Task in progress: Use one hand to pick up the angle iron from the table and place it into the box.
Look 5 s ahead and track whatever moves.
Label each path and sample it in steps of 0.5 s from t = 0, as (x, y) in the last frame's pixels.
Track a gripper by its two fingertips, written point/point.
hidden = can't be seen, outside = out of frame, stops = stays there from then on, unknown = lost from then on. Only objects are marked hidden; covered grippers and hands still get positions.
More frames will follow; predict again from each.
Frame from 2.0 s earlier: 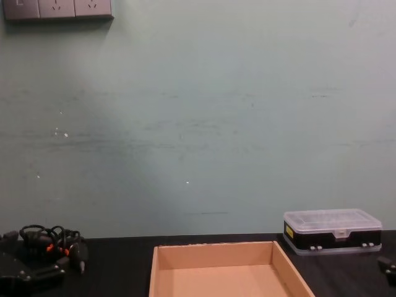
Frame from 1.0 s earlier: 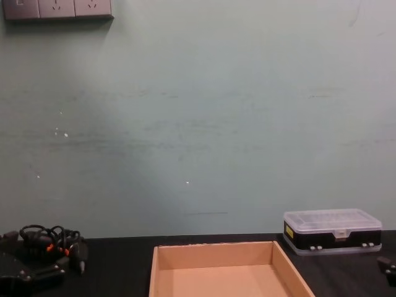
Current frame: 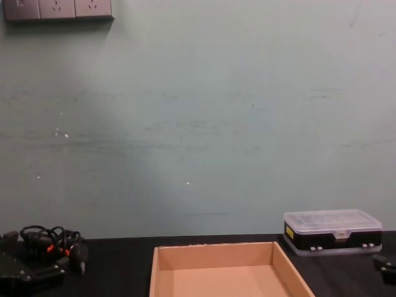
robot's right gripper: (378, 262)/outside (377, 282)/outside outside outside outside outside outside outside outside (344, 277)/(348, 273) (280, 231)/(283, 228)

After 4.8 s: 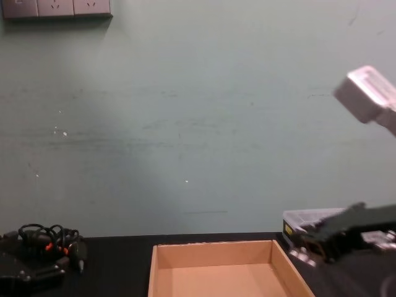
silver metal angle bracket: (308, 247) (275, 252) (255, 258) (252, 264) (251, 269) (249, 279) (249, 283) stops
robot's right gripper: (297, 240)/(301, 236) (257, 231)/(261, 228) (241, 252)/(244, 250) (239, 258)/(243, 255) (238, 265)/(242, 262) (238, 268)/(242, 266) (230, 273)/(246, 262) (228, 267)/(259, 243) (256, 282)/(296, 253) outside outside

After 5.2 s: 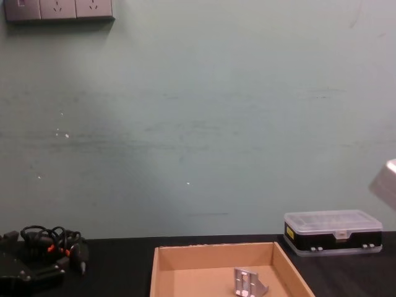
silver metal angle bracket: hidden hidden hidden hidden hidden hidden (290, 267) (273, 272) (267, 286) (269, 290) (270, 291)
robot's right gripper: outside outside outside outside outside (312, 288)/(317, 285) (297, 255)/(301, 253) (275, 264)/(279, 262) (271, 281)/(275, 278) (265, 282)/(279, 274) (256, 288)/(287, 269)

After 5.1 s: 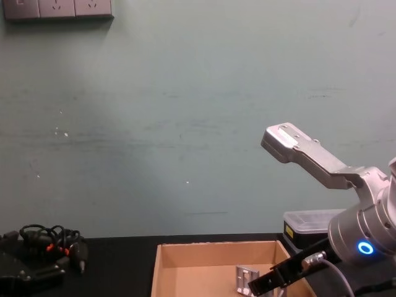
robot's right gripper: (255, 289)/(288, 268) (249, 284)/(287, 261) (245, 275)/(284, 251) outside/(305, 285) outside outside outside outside outside outside outside

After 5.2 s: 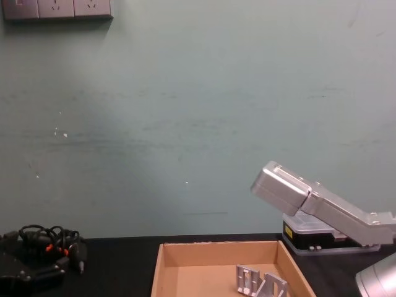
silver metal angle bracket: hidden hidden (215, 260) (217, 272) (219, 285) (221, 295) stops
robot's right gripper: outside outside/(221, 279) (198, 252)/(212, 241) (200, 272)/(215, 260) (202, 290)/(217, 277) (201, 295)/(216, 283) outside/(221, 278) outside/(222, 270) (190, 271)/(224, 244) (247, 251)/(286, 222) (293, 262)/(338, 230)

